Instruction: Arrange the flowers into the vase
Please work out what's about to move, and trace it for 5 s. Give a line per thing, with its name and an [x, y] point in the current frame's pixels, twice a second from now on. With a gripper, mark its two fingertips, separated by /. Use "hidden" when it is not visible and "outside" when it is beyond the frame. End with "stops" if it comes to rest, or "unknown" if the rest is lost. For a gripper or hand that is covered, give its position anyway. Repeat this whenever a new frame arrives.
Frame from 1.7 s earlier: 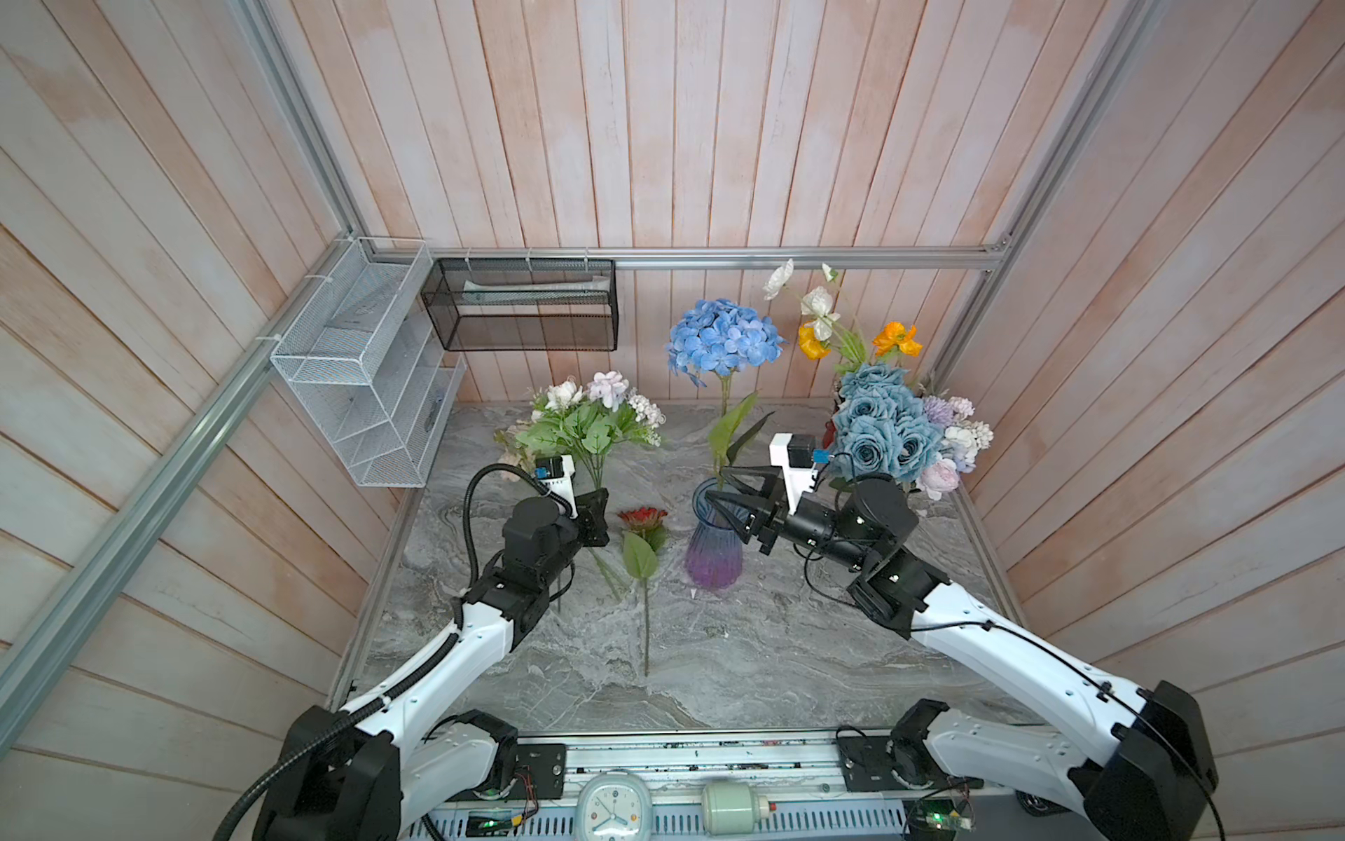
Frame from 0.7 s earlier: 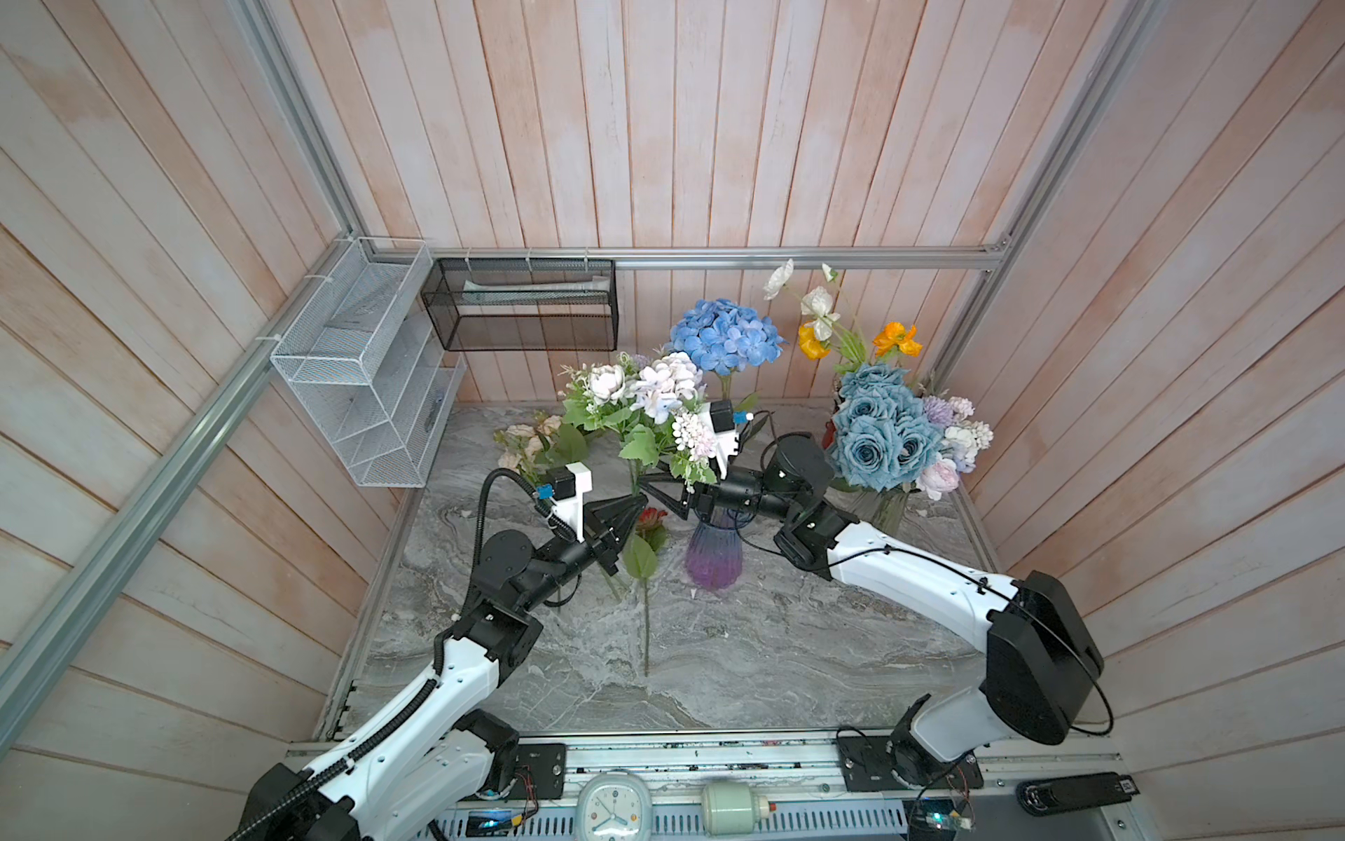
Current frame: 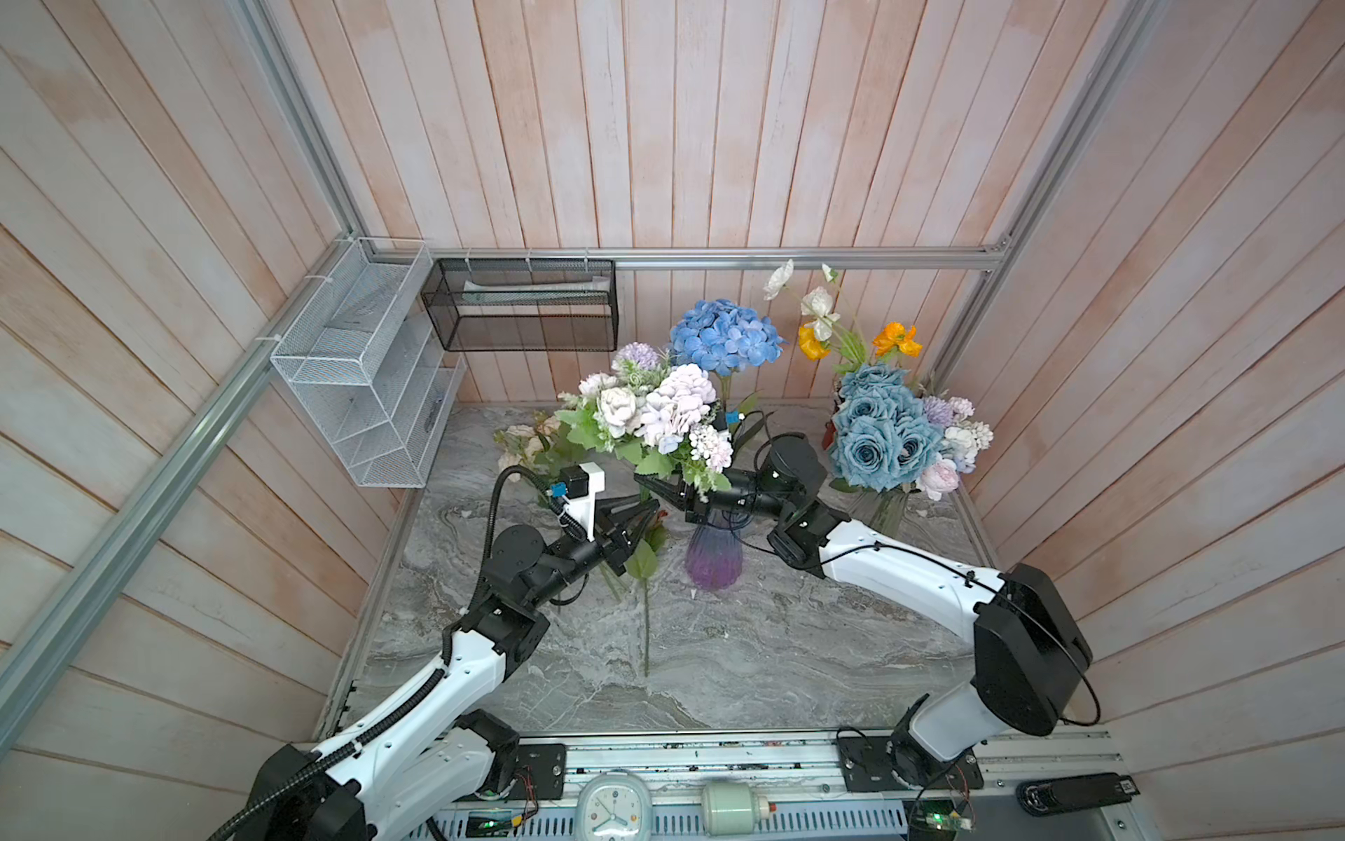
white and lilac flower bunch: [647, 425] [701, 420] [754, 415] [770, 432] [775, 450] stops
red flower: [643, 563] [643, 563] [643, 563] [643, 563] [643, 563] [643, 563] [643, 563] [644, 563] [647, 561] [646, 546] [619, 499]
robot's left gripper: [650, 496]/[659, 503] [608, 479]/[651, 491] [564, 506]/[609, 494] [564, 511]/[608, 496] [583, 526]/[617, 517] [612, 564]/[647, 561] [633, 571]/[660, 572] [638, 584]/[656, 587] [644, 582]/[653, 584] [644, 579]/[646, 579] [626, 526]/[628, 525]
robot's right gripper: [635, 474]/[636, 473] [676, 455]/[676, 455] [741, 443]/[742, 442] [752, 475]/[753, 474] stops

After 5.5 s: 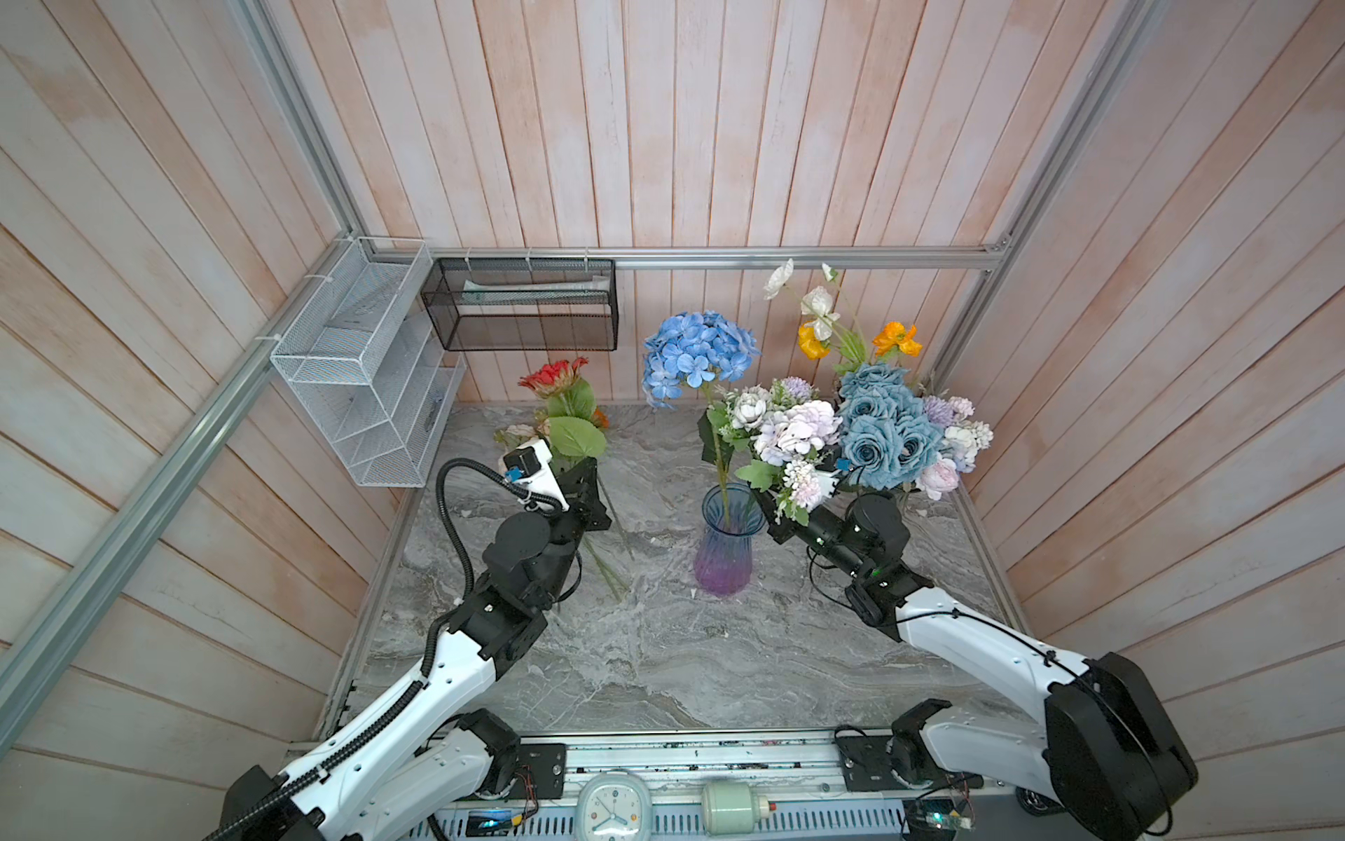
red flower: [574, 427] [586, 374] [695, 401] [733, 409] [738, 409] [734, 437] [723, 474] [710, 497] stops
robot's left gripper: [592, 460]/[593, 459] [614, 421]/[615, 422] [707, 446]/[708, 448] [739, 448]/[740, 449] [741, 432]/[742, 433] [737, 474]/[738, 475] [722, 486]/[744, 500] [694, 501]/[724, 516] [629, 522]/[660, 529] [542, 521]/[569, 509] [535, 493]/[554, 478]

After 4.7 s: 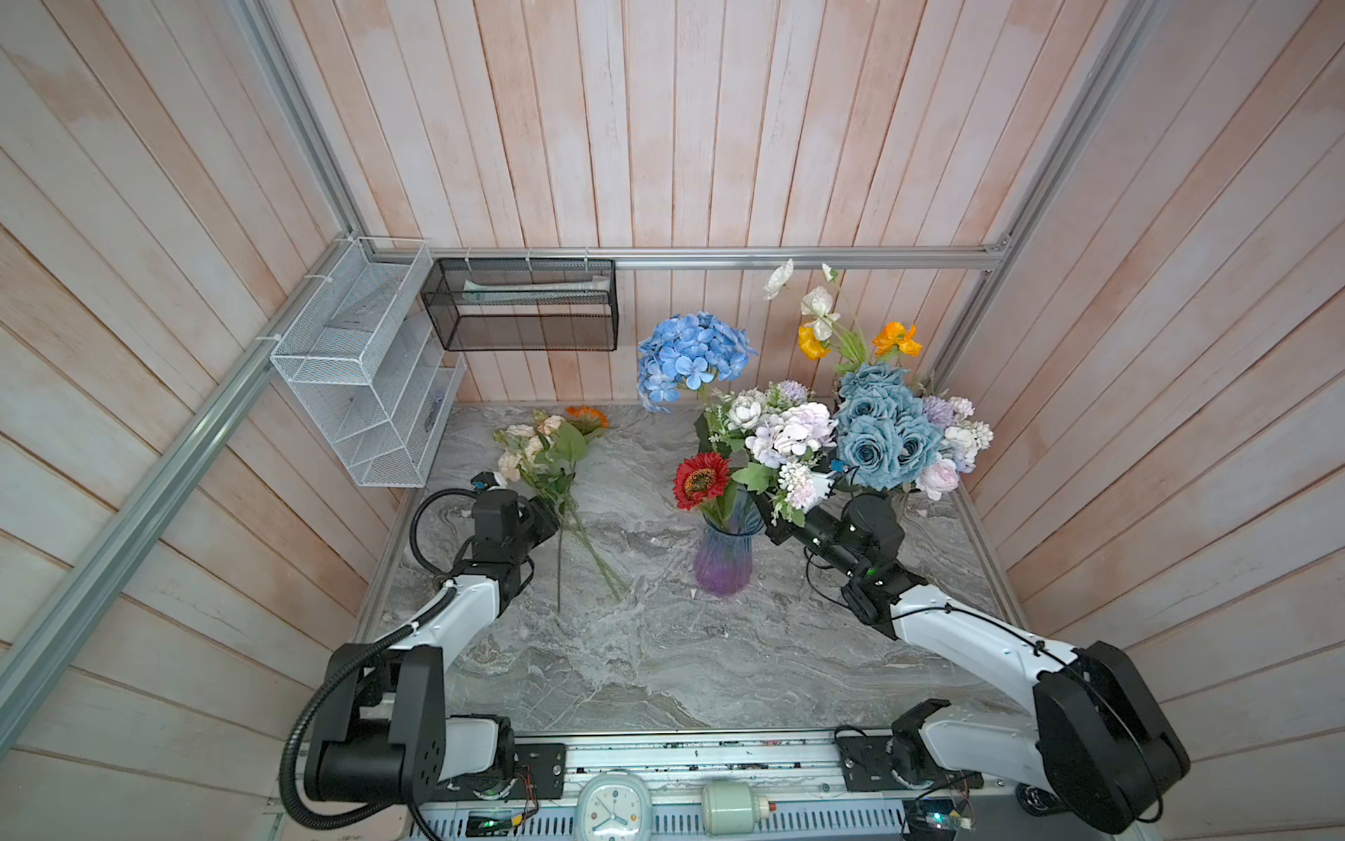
peach rose stem with two blooms: [540, 481] [540, 481] [540, 481] [543, 483] [541, 481] [530, 458] [527, 411] [554, 341] [602, 291] [719, 323] [765, 378]
robot's left gripper: [527, 518]/[551, 502] [540, 483]/[559, 471] [536, 507]/[554, 494] [552, 505]/[555, 503] [546, 501]/[548, 500] [537, 483]/[538, 482] [545, 445]/[547, 444] [571, 399]/[573, 399] [637, 393]/[638, 395] [739, 412]/[740, 414] [764, 440]/[766, 441]

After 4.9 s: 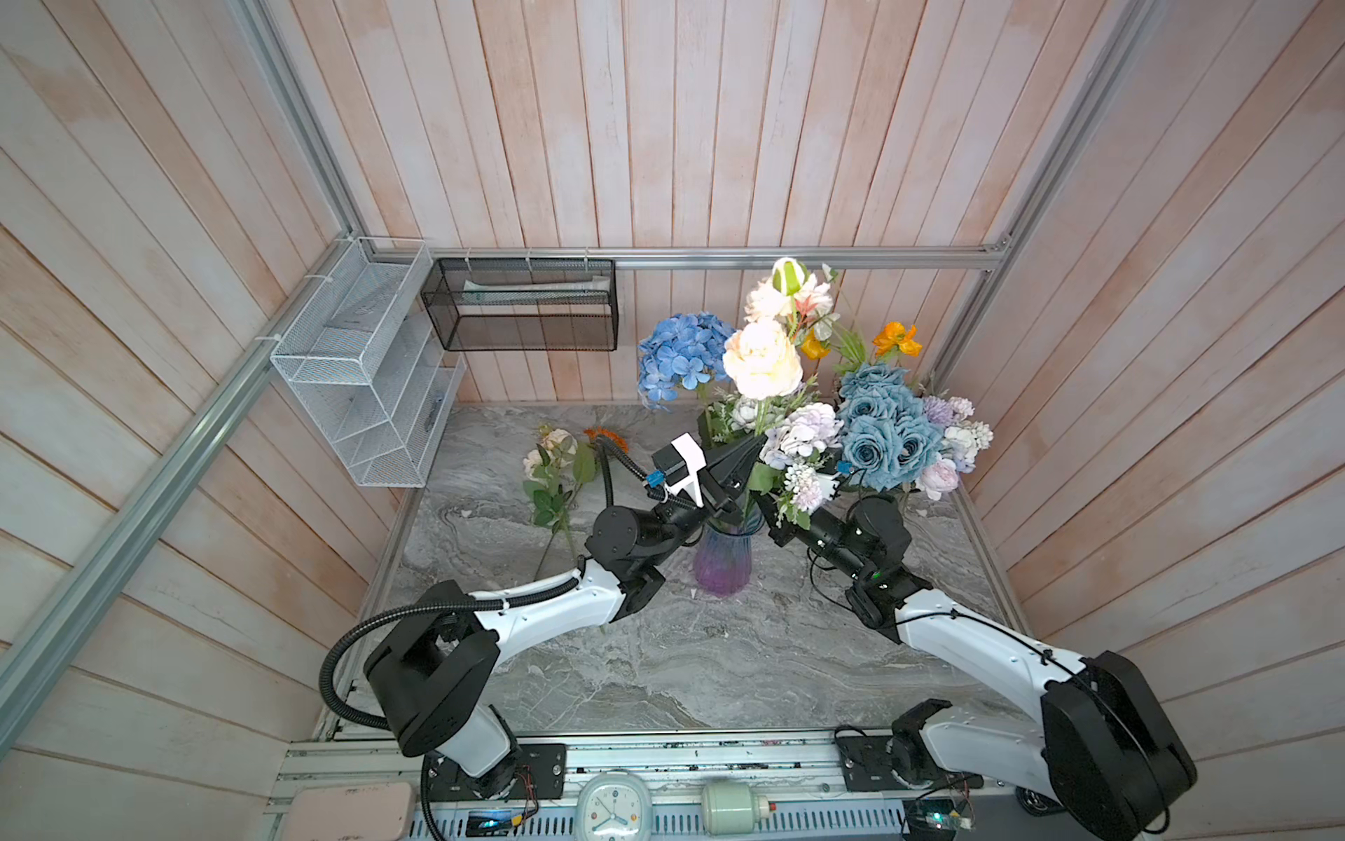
peach rose stem with two blooms: [767, 374] [749, 401] [730, 430] [715, 470] [717, 480] [729, 494] [702, 517] [691, 517] stops
robot's left gripper: [762, 433]/[764, 435] [758, 463]/[760, 464] [742, 464]/[765, 480] [715, 462]/[768, 496] [675, 495]/[728, 520] [598, 509]/[641, 514] [571, 493]/[606, 493] [573, 474]/[596, 475] [570, 493]/[593, 496] [572, 495]/[590, 498] [581, 497]/[589, 499]

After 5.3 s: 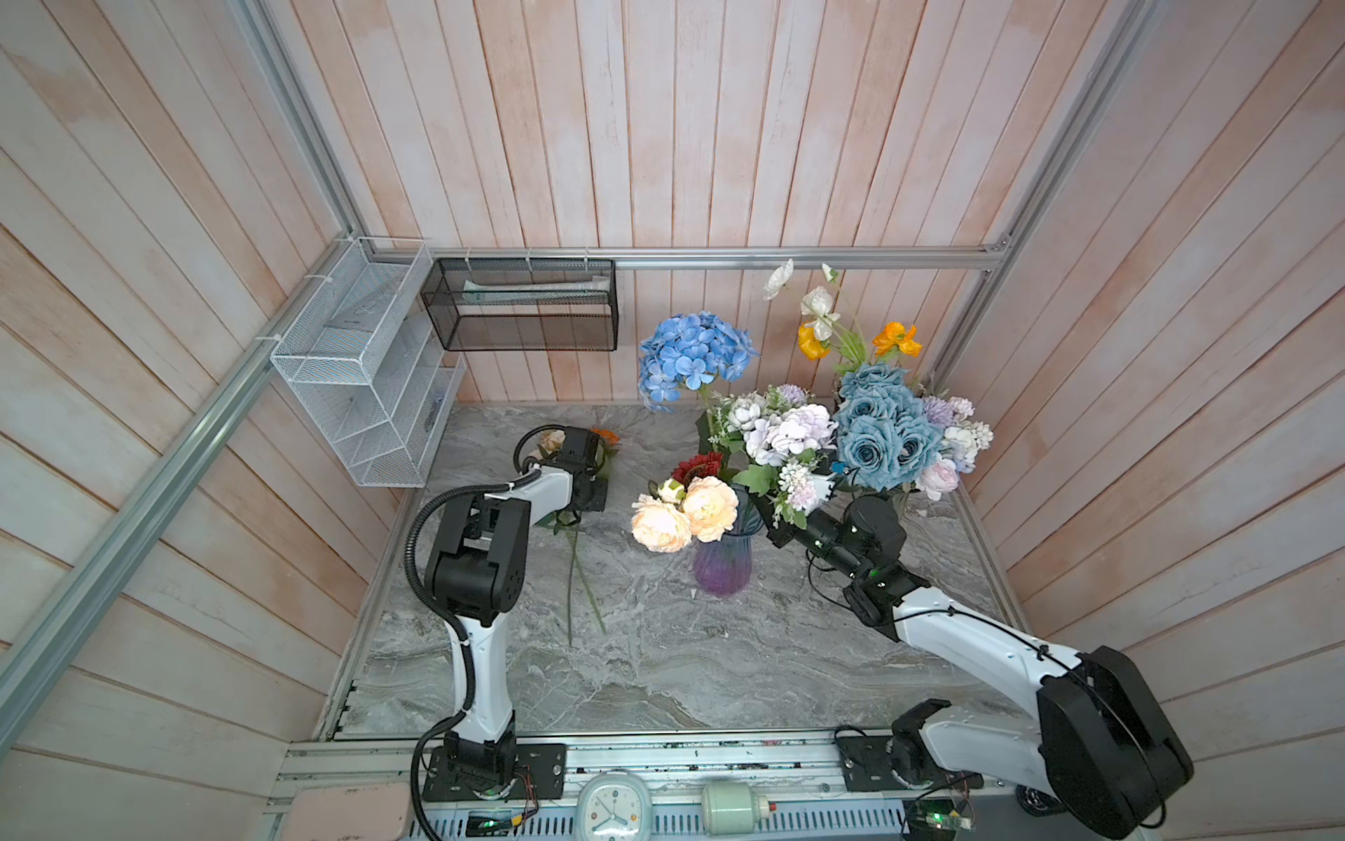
orange flower: [586, 492] [595, 467] [586, 414] [548, 343] [544, 254] [594, 268] [607, 269] [552, 219] [516, 196] [618, 241] [725, 314]
robot's left gripper: [587, 497]/[588, 498] [596, 478]/[598, 478] [592, 434]/[593, 434] [569, 375]/[570, 375] [588, 333]/[589, 333] [653, 351]/[653, 352] [629, 350]/[631, 351] [593, 293]/[595, 294] [579, 259]/[580, 260] [656, 308]/[657, 309] [740, 372]/[742, 374]

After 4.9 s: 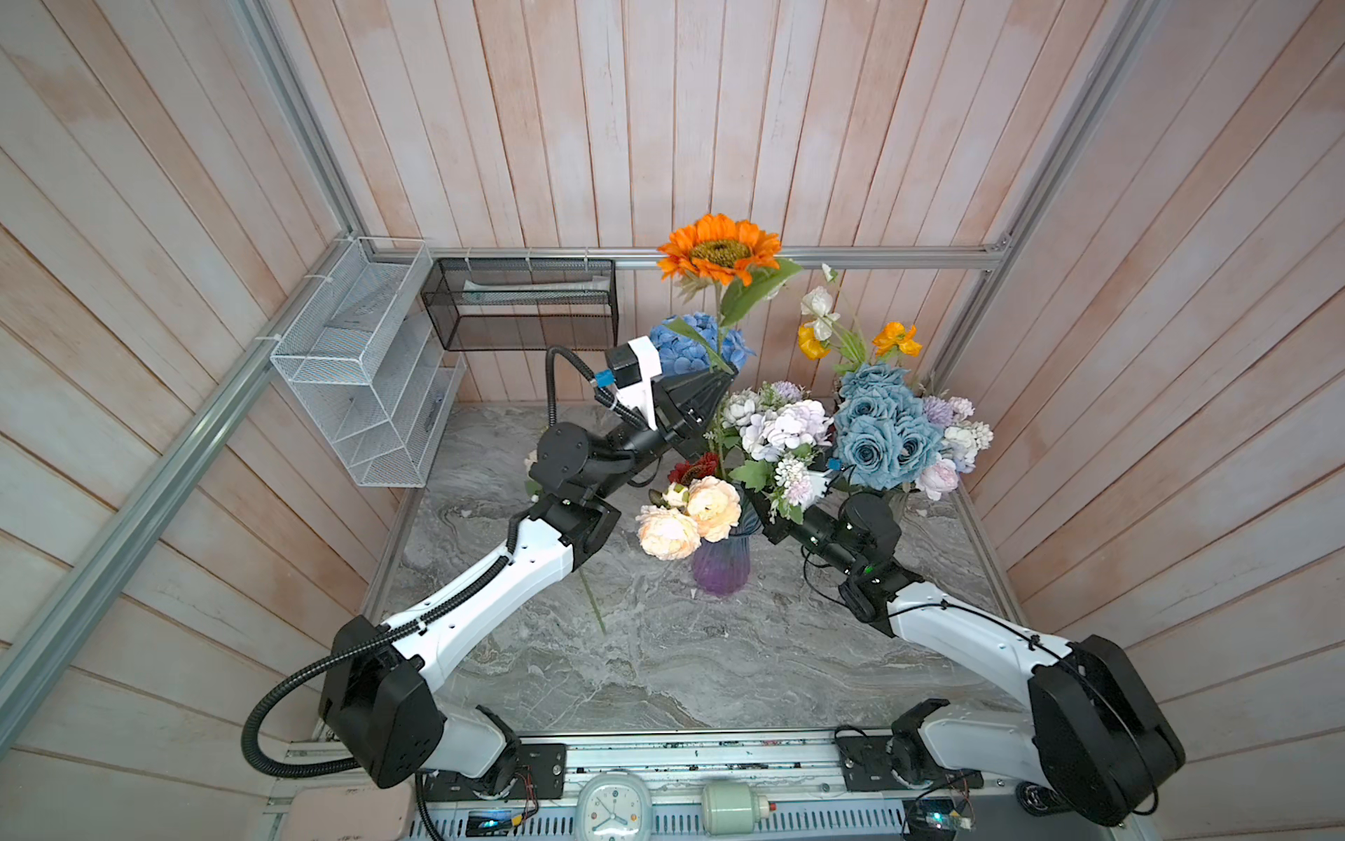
orange flower: [723, 307] [739, 361] [742, 405] [742, 423] [750, 431] stops
robot's left gripper: [731, 365]/[732, 367] [756, 407]/[758, 409] [734, 403]/[761, 429] [724, 414]/[756, 440] [703, 426]/[740, 447] [604, 445]/[650, 451] [547, 474]/[591, 466] [525, 508]/[562, 491] [529, 497]/[555, 485] [547, 522]/[571, 512] [554, 514]/[567, 509]

